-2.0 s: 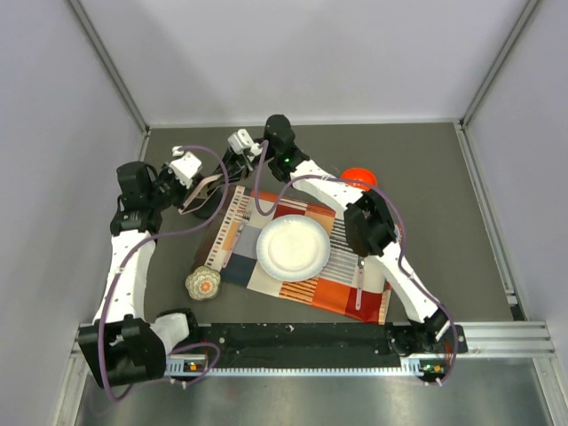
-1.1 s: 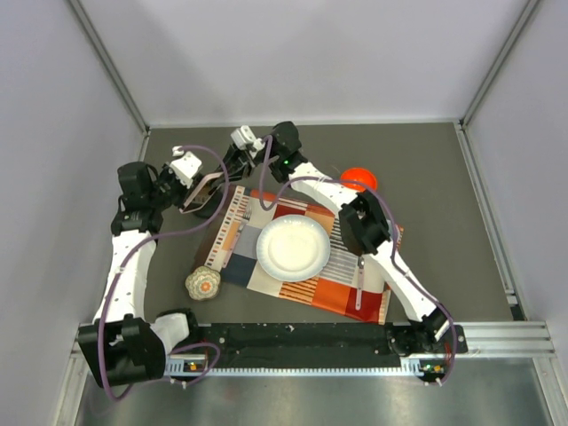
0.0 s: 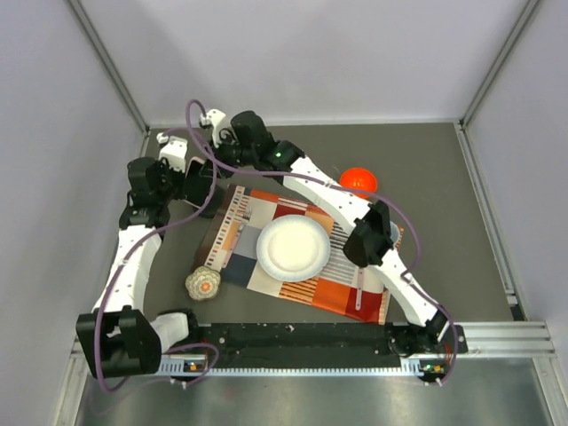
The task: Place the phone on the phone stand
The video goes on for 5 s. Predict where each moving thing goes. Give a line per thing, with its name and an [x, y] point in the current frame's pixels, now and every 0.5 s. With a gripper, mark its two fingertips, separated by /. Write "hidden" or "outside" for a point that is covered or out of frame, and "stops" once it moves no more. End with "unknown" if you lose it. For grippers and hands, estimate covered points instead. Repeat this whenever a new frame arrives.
phone in pink case: [199, 184] [191, 187] [184, 189] [184, 180] [184, 171] [185, 157] [188, 142] [253, 104] [254, 136] stops
black phone stand: [200, 194] [197, 194] [193, 194] [195, 189] [198, 184] [199, 183] [199, 183] [199, 183] [199, 183] [198, 182] [195, 180]
robot's left gripper: [179, 176]/[180, 177] [170, 183]/[171, 183] [163, 190]/[165, 190] [132, 187]/[153, 184] [138, 186]/[162, 180] [126, 176]/[152, 165] [131, 175]/[155, 166] [155, 169]/[172, 169] [167, 165]/[178, 168] [173, 159]/[174, 160] [169, 158]/[169, 158]
robot's right gripper: [204, 171]/[205, 170] [193, 175]/[194, 173] [186, 179]/[187, 178] [187, 163]/[188, 161] [189, 163]/[190, 162] [188, 146]/[189, 145] [198, 130]/[199, 129] [267, 99]/[268, 99] [265, 123]/[266, 122] stops

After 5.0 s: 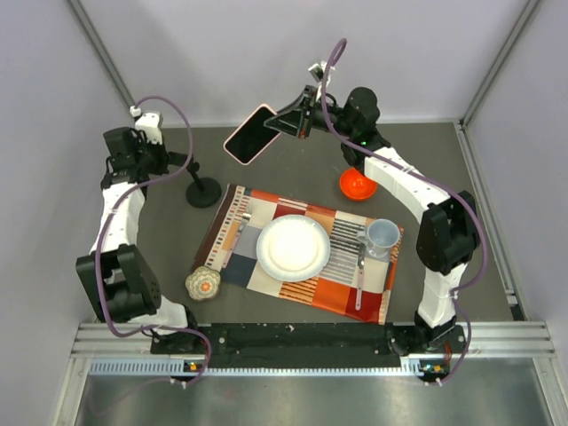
phone in pink case: [253, 134] [261, 142] [311, 152] [308, 162] [304, 165] [302, 165] [306, 151] [301, 148] [294, 148] [296, 151] [300, 154]
black phone stand: [194, 179] [226, 157] [293, 169] [302, 173] [304, 172] [306, 171] stops
robot's left gripper: [168, 157]/[168, 157] [200, 131]/[200, 131] [276, 138]/[276, 138] [298, 143]/[299, 143] [300, 141]/[300, 141] [301, 141]/[301, 141] [300, 143]/[300, 143] [297, 143]/[297, 143] [296, 143]/[296, 143] [295, 142]/[295, 142] [291, 141]/[291, 141]
robot's right gripper: [264, 121]/[265, 120] [272, 129]/[272, 128] [319, 141]/[319, 139] [315, 154]/[315, 151] [303, 145]/[303, 143] [315, 161]/[315, 159] [320, 141]/[319, 139] [305, 138]/[304, 136] [300, 139]/[300, 137] [304, 140]/[304, 139] [309, 139]/[310, 138]

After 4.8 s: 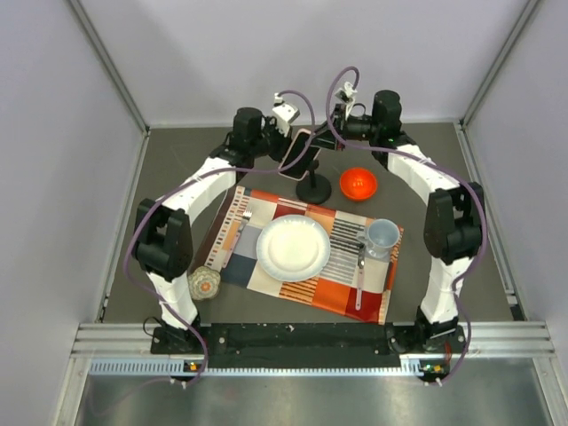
phone in pink case: [300, 154] [299, 152] [296, 154] [289, 156] [286, 153] [286, 152] [284, 154] [283, 150] stops
black phone stand: [310, 171] [312, 166] [309, 167] [299, 170] [293, 167] [289, 166] stops
robot's left gripper: [293, 143]/[293, 143] [289, 140]/[289, 140] [280, 146]/[280, 146] [272, 149]/[272, 149] [269, 145]/[269, 145] [266, 145]/[269, 147] [251, 146]/[271, 153] [239, 120]/[264, 125] [246, 177]/[266, 183] [266, 171]/[269, 170] [276, 173]/[278, 172]
robot's right gripper: [305, 141]/[305, 140] [312, 135]/[314, 134] [305, 137]/[306, 137] [295, 138]/[297, 137] [293, 134]/[294, 133] [292, 136]/[293, 135] [292, 140]/[292, 139] [291, 135]/[292, 134] [289, 144]/[306, 136] [299, 151]/[319, 150] [289, 142]/[315, 146]

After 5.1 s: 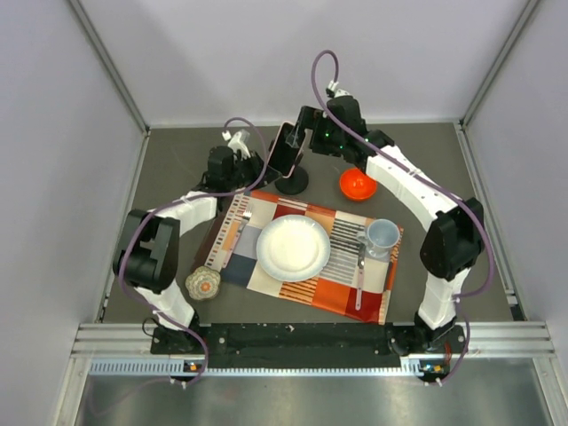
phone in pink case: [287, 149] [292, 144] [293, 140] [295, 139] [293, 138] [290, 136] [296, 131] [296, 128] [300, 122] [305, 117] [311, 119]
black phone stand: [288, 166] [294, 159] [296, 155] [296, 154] [296, 153] [295, 151] [297, 148] [297, 146] [301, 140] [306, 134] [307, 137]
robot's left gripper: [280, 175]/[281, 174] [288, 167]/[289, 167] [287, 174]/[290, 173] [264, 187]/[273, 186] [232, 199]/[247, 200] [227, 202]/[243, 203] [227, 202]/[243, 203] [227, 202]/[243, 203] [225, 201]/[241, 203] [223, 202]/[240, 203] [221, 200]/[241, 202]
robot's right gripper: [288, 141]/[315, 146] [284, 143]/[312, 148] [288, 135]/[318, 139] [287, 121]/[317, 128] [283, 125]/[309, 129] [280, 126]/[302, 124] [287, 122]/[308, 117] [285, 118]/[306, 113] [290, 115]/[311, 111] [297, 105]/[317, 102] [299, 109]/[328, 103]

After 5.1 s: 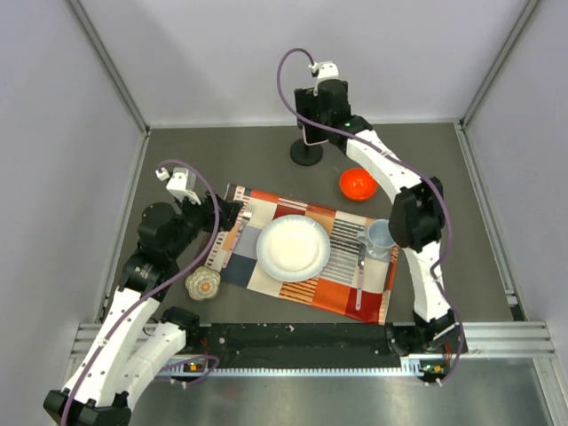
phone in pink case: [312, 120] [313, 121] [313, 121] [312, 120] [312, 119] [312, 119] [311, 120] [308, 124] [308, 124] [304, 125] [298, 127]
black phone stand: [307, 138] [304, 144] [304, 144] [304, 144] [304, 144] [304, 144] [304, 144] [303, 146] [303, 146] [301, 146] [298, 147]
robot's left gripper: [220, 200]/[241, 202] [220, 200]/[241, 202] [228, 203]/[247, 206] [230, 204]/[249, 207] stops
robot's right gripper: [301, 110]/[330, 105] [307, 92]/[338, 85] [306, 132]/[330, 118] [309, 145]/[326, 125] [310, 146]/[327, 127] [310, 144]/[327, 125] [307, 148]/[325, 133] [305, 148]/[326, 133] [305, 147]/[325, 131] [303, 152]/[323, 139] [298, 148]/[311, 145]

